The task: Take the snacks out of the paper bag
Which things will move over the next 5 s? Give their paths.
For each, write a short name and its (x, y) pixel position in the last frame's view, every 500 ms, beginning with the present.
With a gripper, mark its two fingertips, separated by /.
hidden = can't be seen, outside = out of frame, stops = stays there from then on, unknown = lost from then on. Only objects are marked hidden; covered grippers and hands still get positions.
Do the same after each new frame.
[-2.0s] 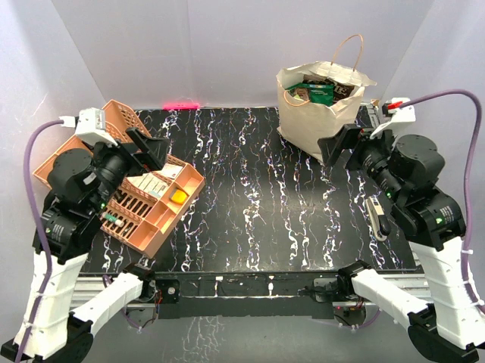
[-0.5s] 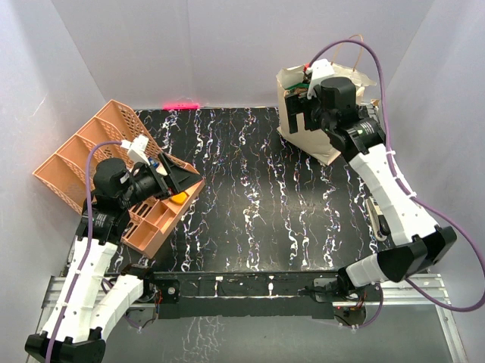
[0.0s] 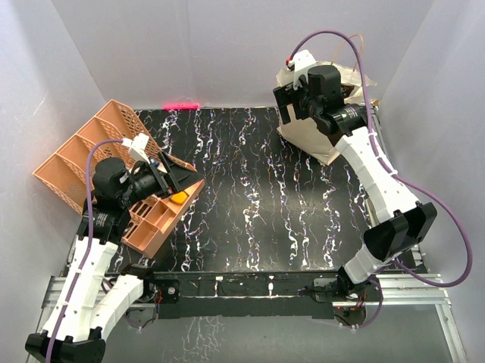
paper bag: (320, 112) (320, 112) (318, 111) (309, 113) (280, 138) (268, 148) (268, 148) (268, 148) (270, 146) (254, 160) (230, 182)
brown chip bag: (332, 92) (332, 92) (327, 92) (309, 95) (285, 119) (274, 129) (274, 129) (274, 129) (276, 127) (267, 140) (254, 169)
green chip bag: hidden hidden (313, 96) (303, 105) (274, 128) (261, 138) (261, 138) (261, 138) (263, 136) (253, 149) (238, 171)
purple snack pouch: hidden hidden hidden hidden hidden hidden hidden hidden hidden (241, 170) (215, 184)
robot's left gripper: (189, 180)/(202, 174) (189, 176)/(202, 168) (190, 176)/(203, 167) (189, 179)/(203, 170) (185, 173)/(199, 165) (188, 159)/(200, 147) (218, 161)/(231, 148) (224, 153)/(233, 144) (227, 147)/(228, 146) (211, 133)/(211, 133) (194, 128)/(194, 128)
robot's right gripper: (282, 109)/(309, 97) (287, 101)/(304, 92) (282, 102)/(284, 101) (261, 126)/(263, 125) (216, 148)/(217, 146) (209, 133)/(238, 117) (291, 76)/(323, 71) (292, 75)/(314, 72) (289, 80)/(290, 79) (277, 98)/(278, 98) (250, 146)/(251, 146)

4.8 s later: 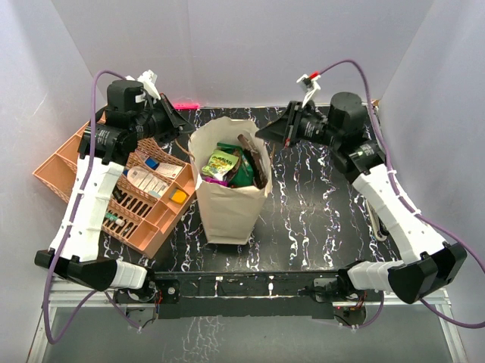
paper bag: (230, 178) (230, 188) stops
brown chip bag: (253, 162) (254, 178) (255, 186) (255, 186) (255, 187) (255, 189) (250, 190) (249, 185) (248, 147) (295, 95) (318, 91)
green chip bag: (238, 166) (238, 179) (238, 185) (239, 186) (239, 187) (239, 187) (236, 186) (233, 184) (236, 185) stops
purple snack pouch: (215, 181) (214, 188) (213, 191) (214, 191) (214, 191) (214, 191) (210, 194) (208, 196) (211, 194) (213, 192) (215, 192)
robot's left gripper: (194, 128)/(194, 128) (203, 132)/(203, 132) (206, 134)/(206, 134) (207, 133)/(207, 133) (207, 133)/(207, 133) (207, 133)/(207, 133) (207, 135)/(207, 135) stops
robot's right gripper: (256, 132)/(257, 132) (258, 156)/(263, 154) (279, 136)/(304, 132) (238, 168)/(261, 160) (248, 177)/(267, 176) (249, 179)/(264, 178) (257, 178)/(259, 178) (245, 163)/(248, 163) (243, 126)/(245, 126) (297, 42)/(300, 42) (332, 54)/(334, 55)

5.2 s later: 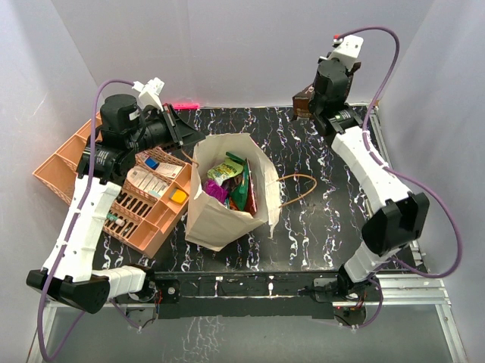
paper bag: (231, 191) (231, 191) (232, 192) (234, 193) (238, 196) (237, 194) (234, 193) (223, 190) (227, 210) stops
brown chip bag: (312, 102) (285, 116) (306, 145) stops
green chip bag: (240, 185) (240, 185) (241, 185) (243, 185) (247, 187) (246, 186) (245, 187) (229, 201) (242, 210) stops
purple snack pouch: (215, 192) (215, 192) (217, 191) (219, 191) (224, 191) (224, 191) (226, 190) (223, 184) (219, 194) stops
robot's left gripper: (204, 135)/(204, 135) (204, 135)/(205, 135) (207, 135)/(207, 135) (212, 136)/(212, 136) (214, 140)/(214, 140) (214, 137)/(214, 137) (225, 133)/(225, 133) (235, 121)/(235, 121) (222, 149)/(222, 149) stops
robot's right gripper: (332, 69)/(334, 70) (291, 81)/(292, 82) (340, 154)/(346, 161) (322, 110)/(338, 119) (267, 135)/(288, 137) (292, 147)/(320, 146) (258, 188)/(278, 183) (240, 200)/(259, 200) (275, 178)/(301, 164) (255, 218)/(248, 188) (240, 232)/(232, 215)

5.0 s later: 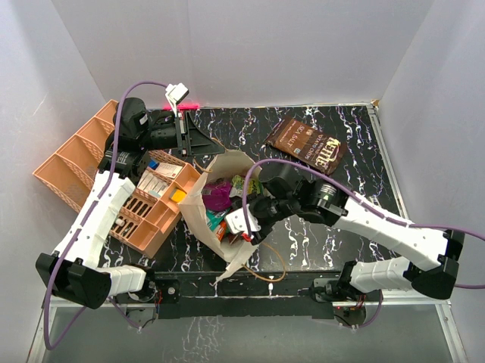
green chip bag: (242, 212) hidden hidden hidden (221, 203) (233, 185) (301, 105) hidden (283, 118) (307, 132) (311, 137)
purple snack pouch: (218, 195) (218, 196) (218, 196) (217, 195) hidden (228, 201) stops
robot's left gripper: (224, 149)/(224, 149) (224, 148)/(224, 148) (223, 149)/(223, 149) (222, 154)/(222, 154) (220, 151)/(220, 151) (216, 145)/(216, 145) (214, 146)/(214, 146) (212, 146)/(212, 146) (211, 146)/(211, 146) (211, 145)/(211, 145) (214, 143)/(214, 143)
robot's right gripper: (241, 232)/(232, 215) (241, 225)/(235, 215) (239, 224)/(235, 217) (236, 213)/(235, 211) (221, 182)/(221, 179) (240, 153)/(241, 150) (325, 68)/(329, 67) (330, 105)/(332, 104) (295, 102)/(297, 102) (328, 119)/(329, 120) (340, 144)/(341, 145)

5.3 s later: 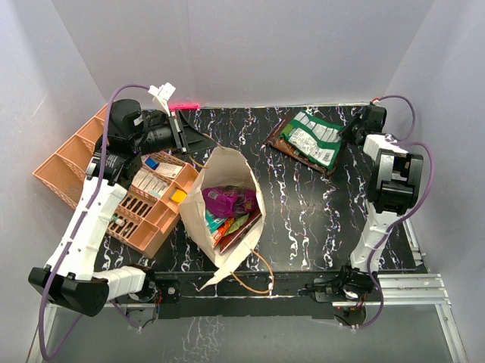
paper bag: (224, 209) (224, 211) (223, 215) (223, 217) (222, 218) stops
purple snack pouch: (229, 201) (228, 202) (225, 203) (224, 203) (222, 203) (220, 204) (219, 204) hidden hidden (212, 208) (211, 207)
robot's left gripper: (215, 142)/(215, 142) (213, 146)/(213, 146) (206, 159)/(206, 159) (205, 158)/(205, 158) (202, 163)/(202, 163) (200, 162)/(200, 162) (201, 164)/(201, 164) (201, 165)/(201, 165) (199, 165)/(199, 165) (196, 164)/(196, 164) (193, 163)/(193, 163)
robot's right gripper: (339, 133)/(341, 135) (338, 119)/(357, 133) (246, 137)/(266, 131) (258, 198)/(264, 165) (214, 245)/(212, 219) (217, 232)/(219, 210) (216, 214)/(223, 194) (217, 211)/(227, 188) (219, 205)/(222, 199) (217, 202)/(218, 200) (217, 199)/(218, 197)

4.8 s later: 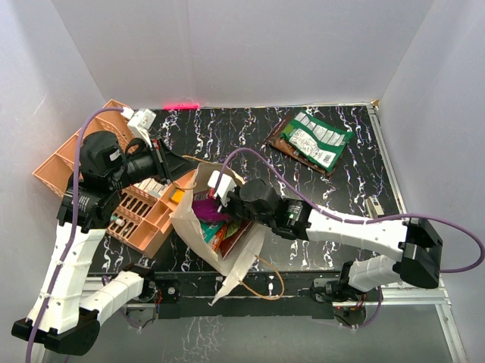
purple snack pouch: (213, 209) (212, 205) (212, 200) (237, 134) (273, 110) hidden (327, 141) hidden (327, 142) stops
robot's left gripper: (195, 163)/(195, 163) (193, 162)/(193, 162) (194, 161)/(194, 161) (194, 161)/(194, 161) (194, 162)/(194, 162) (196, 162)/(196, 162) (197, 161)/(197, 161) (199, 160)/(199, 160) (198, 172)/(198, 172) stops
robot's right gripper: (216, 202)/(217, 200) (221, 196)/(222, 194) (224, 191)/(225, 188) (239, 137)/(241, 134) (300, 111)/(303, 110) (341, 118)/(343, 118) (305, 131)/(313, 129) (295, 124)/(322, 122) (254, 181)/(265, 158) (233, 238)/(225, 211) (240, 243)/(231, 229)

